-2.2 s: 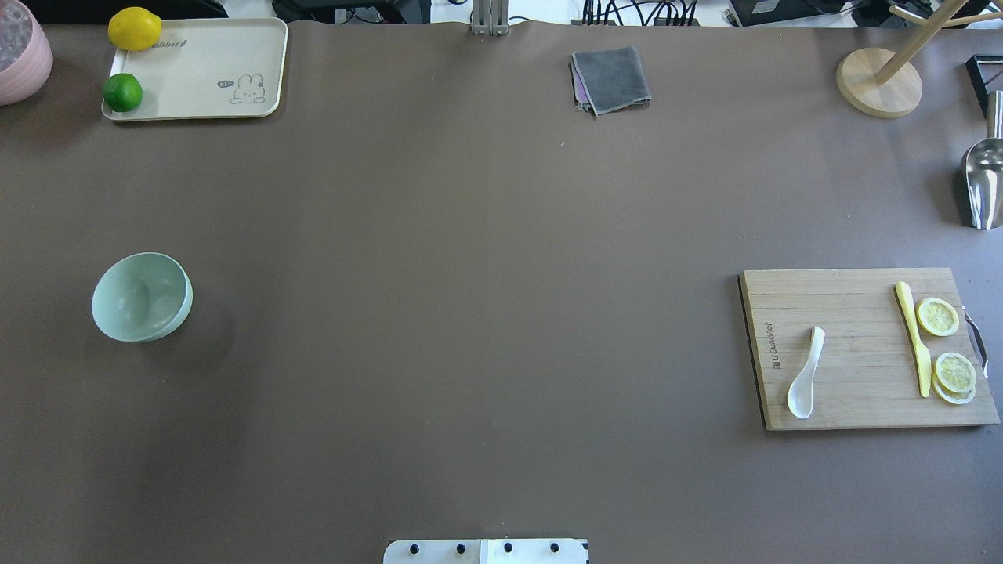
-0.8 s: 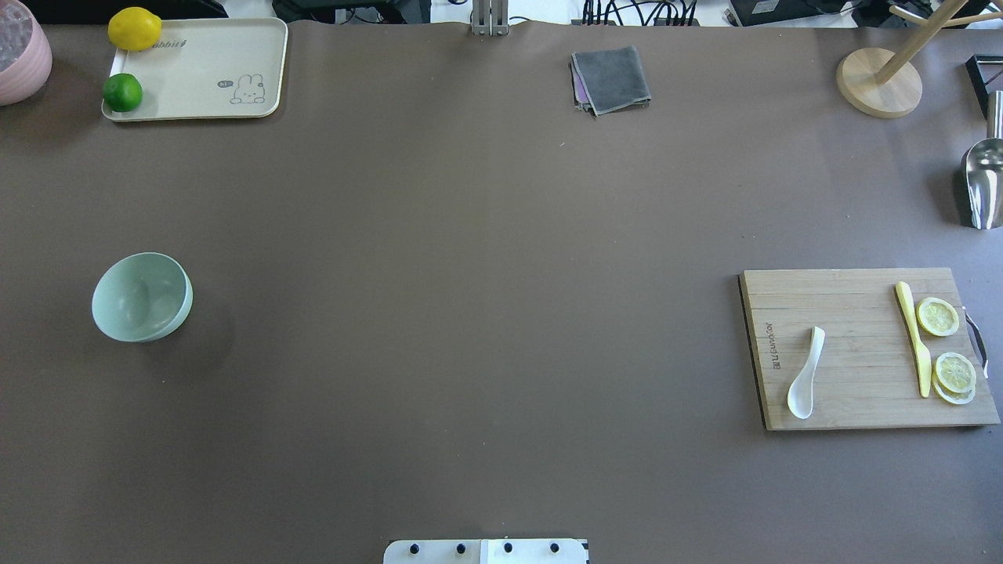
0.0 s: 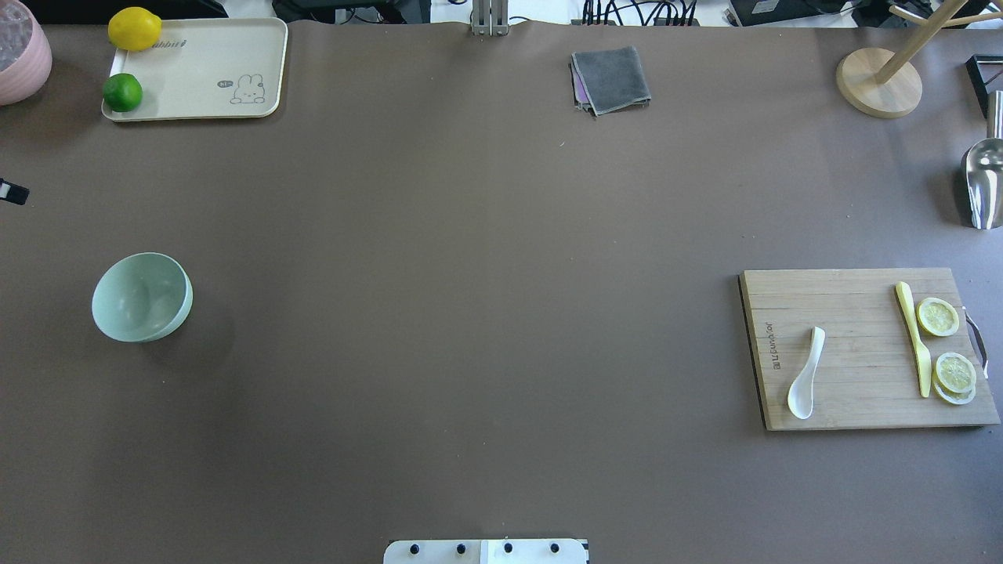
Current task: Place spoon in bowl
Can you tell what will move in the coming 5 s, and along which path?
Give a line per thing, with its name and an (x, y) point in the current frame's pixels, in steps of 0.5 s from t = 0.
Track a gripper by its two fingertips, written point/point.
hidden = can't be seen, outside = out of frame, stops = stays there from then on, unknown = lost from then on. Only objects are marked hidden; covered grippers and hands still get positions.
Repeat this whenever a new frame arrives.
light green bowl: (143, 298) (143, 298) (143, 298) (153, 292) (172, 283) (281, 274) (405, 282) (482, 312) stops
robot's left gripper: outside/(26, 198) (71, 238)/(115, 253) (97, 261)/(135, 277) (123, 277)/(135, 282) (170, 264)/(172, 264) (308, 261)/(310, 261) (426, 294)/(429, 295) (439, 302)/(455, 304) (343, 236)/(393, 240) (135, 160)/(178, 170) (73, 169)/(116, 184)
robot's right gripper: outside (985, 250)/outside (982, 250)/outside (982, 248)/outside (982, 247)/outside (982, 248)/outside (981, 247)/outside (975, 244)/outside (940, 248)/(1001, 265) (880, 296)/(939, 321) (815, 347)/(873, 368)

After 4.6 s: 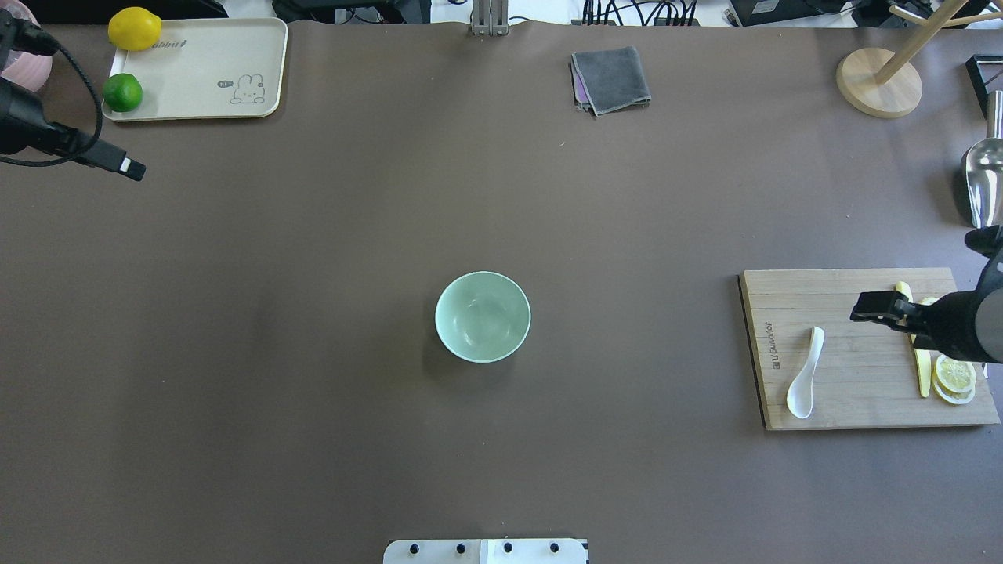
white ceramic spoon: (806, 376) (806, 376) (808, 377) (812, 378) (813, 378) (812, 378) (809, 375) (774, 362) (658, 331) (545, 308) hidden
robot's left gripper: (102, 161)/(144, 174) (72, 170)/(114, 185) (70, 174)/(112, 190) (70, 175)/(112, 191) (69, 178)/(111, 193) (69, 179)/(111, 194) (70, 179)/(112, 194) (70, 179)/(112, 194) (70, 179)/(112, 194) (68, 183)/(110, 198) (64, 187)/(107, 201)
robot's right gripper: (855, 313)/(914, 338) (810, 353)/(866, 372) (801, 363)/(845, 376) (796, 363)/(832, 373) (801, 366)/(829, 374) (797, 366)/(823, 373) (800, 366)/(815, 370) (779, 354)/(794, 358) (660, 320)/(673, 328) (552, 296)/(563, 306) (491, 283)/(504, 296)

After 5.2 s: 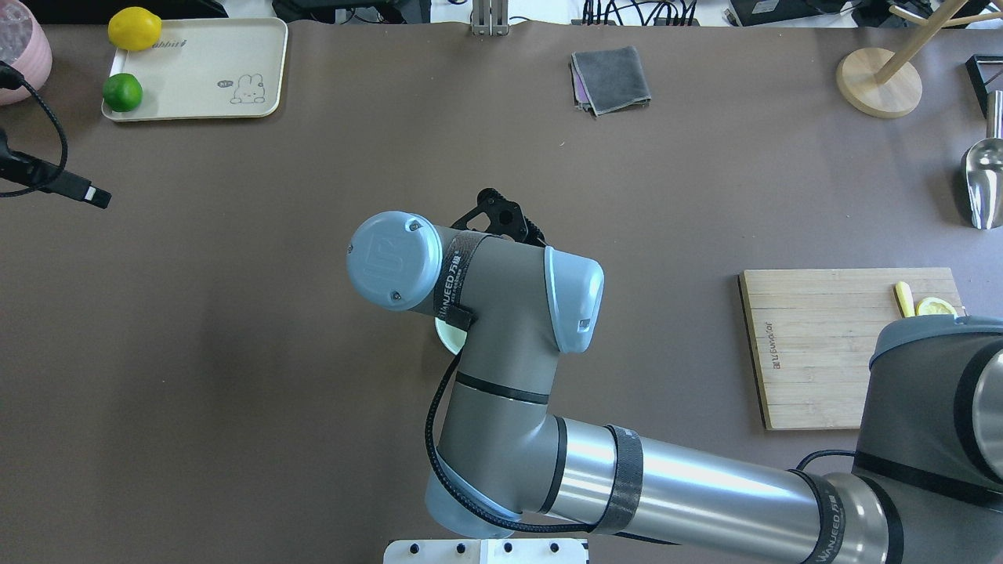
robot's left gripper: (65, 187)/(107, 202) (62, 187)/(104, 202) outside/(25, 175) outside outside outside outside outside stops
robot's right gripper: (480, 274)/(510, 301) (509, 236)/(563, 273) (685, 205)/(757, 217) (917, 191)/(996, 180) outside outside outside outside outside outside outside

